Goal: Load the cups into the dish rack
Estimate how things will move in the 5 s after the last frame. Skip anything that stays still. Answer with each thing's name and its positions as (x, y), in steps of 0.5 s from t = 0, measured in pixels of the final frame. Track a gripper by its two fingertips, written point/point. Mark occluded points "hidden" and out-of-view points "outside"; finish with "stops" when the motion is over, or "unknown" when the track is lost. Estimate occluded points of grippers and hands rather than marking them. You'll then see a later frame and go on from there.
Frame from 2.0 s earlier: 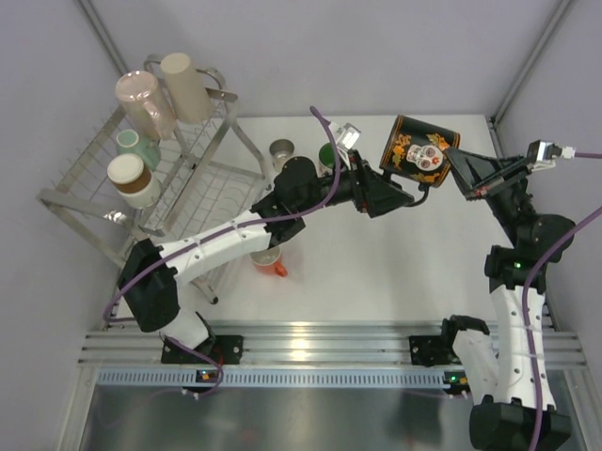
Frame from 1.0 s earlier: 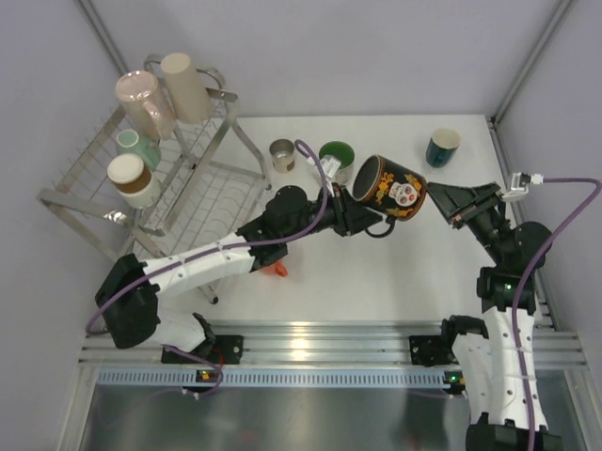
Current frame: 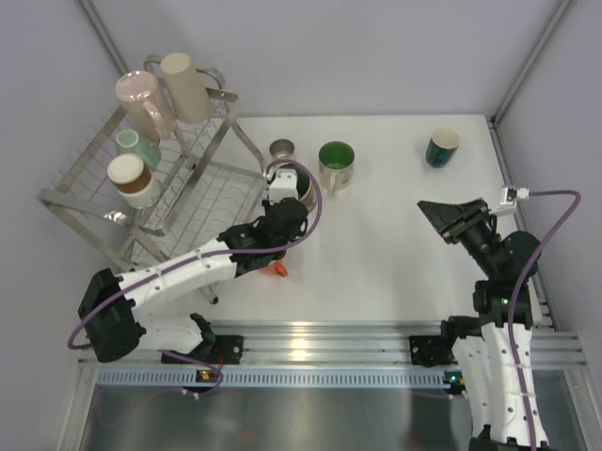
black mug with skull and flower pattern: (295, 190) (250, 175) (239, 176) (231, 180) (225, 185) (221, 187) (217, 187) (214, 186) (214, 185) (214, 183) (213, 179)
robot's left gripper: (289, 213)/(296, 213) (256, 196)/(262, 194) (244, 197)/(250, 194) (240, 205)/(246, 203) (235, 209)/(240, 206) (231, 210)/(236, 208) (226, 211)/(234, 207) (222, 205)/(240, 197) (218, 206)/(238, 202) (219, 204)/(237, 204) (214, 200)/(231, 201)

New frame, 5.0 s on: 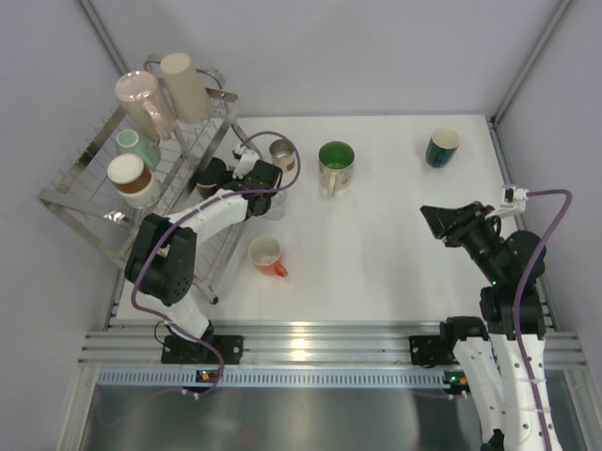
black mug with skull and flower pattern: (213, 179) (206, 176) (205, 175) (205, 173) (203, 169) (200, 166) (199, 164) (201, 165) (203, 166) (200, 165) (197, 165)
robot's left gripper: (212, 200)/(230, 201) (204, 196)/(222, 197) (206, 195)/(223, 197) (211, 187)/(229, 190) (209, 183)/(226, 185) (203, 179)/(220, 181) (201, 178)/(217, 180) (208, 177)/(225, 180) (216, 181)/(227, 183) (224, 187)/(224, 187) (210, 188)/(210, 188)

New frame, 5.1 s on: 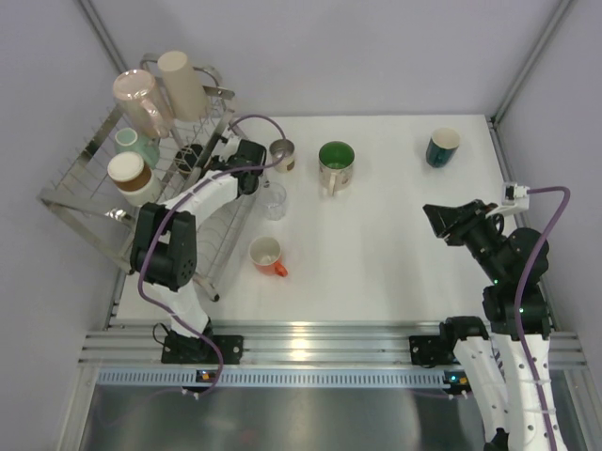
black mug with skull and flower pattern: (196, 165) (195, 165) (195, 165) (195, 164) (195, 164) (195, 164) (195, 164) (194, 164) (193, 164) (199, 165) (208, 165)
two-tier metal dish rack: (161, 181) (161, 181) (161, 179) (161, 179) (161, 179) (161, 179) (161, 179) (161, 179) (161, 179) (166, 179) (174, 179)
robot's left gripper: (205, 189)/(205, 189) (205, 189)/(205, 189) (212, 177)/(212, 177) (213, 183)/(213, 183) (218, 186)/(218, 186) (218, 181)/(218, 181) (211, 173)/(211, 173) (211, 173)/(211, 173) (210, 173)/(210, 173) (220, 174)/(220, 174) (227, 178)/(227, 178)
robot's right gripper: (426, 204)/(434, 205) (427, 204)/(435, 205) (429, 205)/(437, 206) (429, 204)/(438, 205) (431, 206)/(439, 206) (432, 207)/(440, 208) (434, 207)/(442, 208) stops

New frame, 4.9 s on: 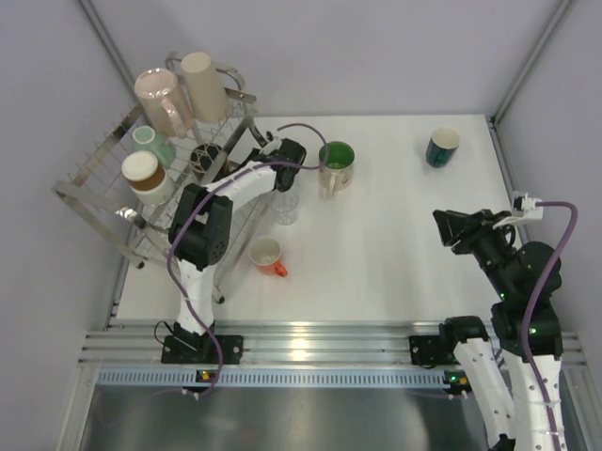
black mug with skull and flower pattern: (210, 165) (198, 163) stops
two-tier metal dish rack: (175, 179) (165, 177) stops
robot's left gripper: (228, 178)/(228, 178) (219, 174)/(219, 174) (222, 177)/(222, 177) (222, 181)/(222, 181) (217, 184)/(217, 184) (213, 188)/(213, 188) (216, 193)/(216, 193) (228, 198)/(228, 198) (265, 193)/(267, 193) (311, 163)/(343, 169) (313, 175)/(340, 185)
robot's right gripper: (436, 209)/(446, 210) (439, 208)/(448, 208) (437, 208)/(446, 209) (437, 208)/(446, 209) (438, 209)/(447, 209) (438, 209)/(447, 209) (437, 210)/(446, 210) (437, 212)/(447, 212) (433, 210)/(443, 211) (447, 170)/(459, 174) (439, 156)/(454, 160)

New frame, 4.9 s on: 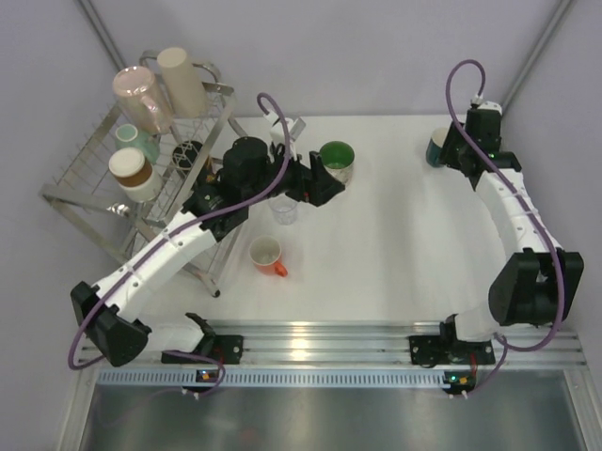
dark teal mug: (442, 148) (442, 148) (442, 148) (444, 148) (438, 142) (439, 122) (426, 128) (416, 142) (391, 157) (355, 166) (294, 175)
robot's left gripper: (317, 176)/(343, 186) (301, 180)/(329, 189) (306, 181)/(332, 192) (314, 182)/(338, 193) (325, 179)/(346, 186) (377, 160)/(391, 163) (411, 163)/(419, 168) (415, 165)/(417, 166) (392, 188)/(395, 188) (350, 182)/(355, 183) (275, 193)/(281, 193)
robot's right gripper: (443, 155)/(457, 159) (445, 155)/(462, 159) (457, 138)/(473, 143) (449, 144)/(456, 147) (443, 155)/(445, 156) (455, 105)/(455, 105) (430, 122)/(430, 123) (428, 132)/(428, 133) (413, 160)/(415, 161) (403, 184)/(406, 186) (407, 191)/(412, 192)

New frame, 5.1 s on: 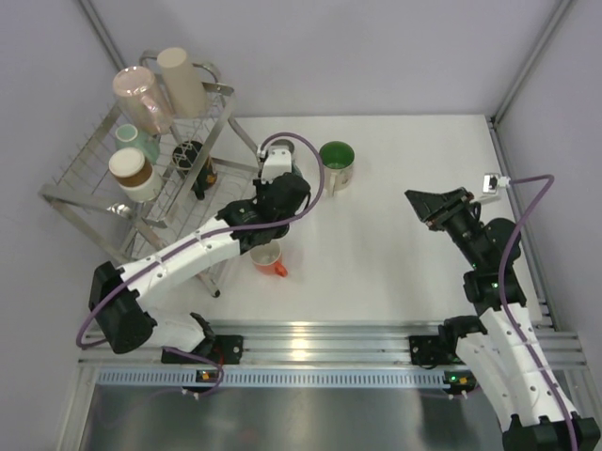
dark teal mug: (285, 177) (241, 173) (237, 174) (230, 175) (225, 173) (217, 173) (214, 171) (214, 169) (223, 166) stops
robot's left gripper: (272, 195)/(278, 195) (245, 195)/(251, 193) (241, 199)/(246, 198) (231, 202)/(236, 200) (230, 199)/(235, 197) (225, 195)/(229, 194) (226, 193)/(233, 191) (223, 189)/(237, 184) (232, 191)/(236, 189) (233, 193)/(238, 191) (234, 195)/(239, 194)
robot's right gripper: (408, 191)/(412, 192) (413, 189)/(417, 190) (414, 189)/(419, 191) (419, 191)/(425, 193) (420, 193)/(427, 194) (422, 194)/(429, 195) stops

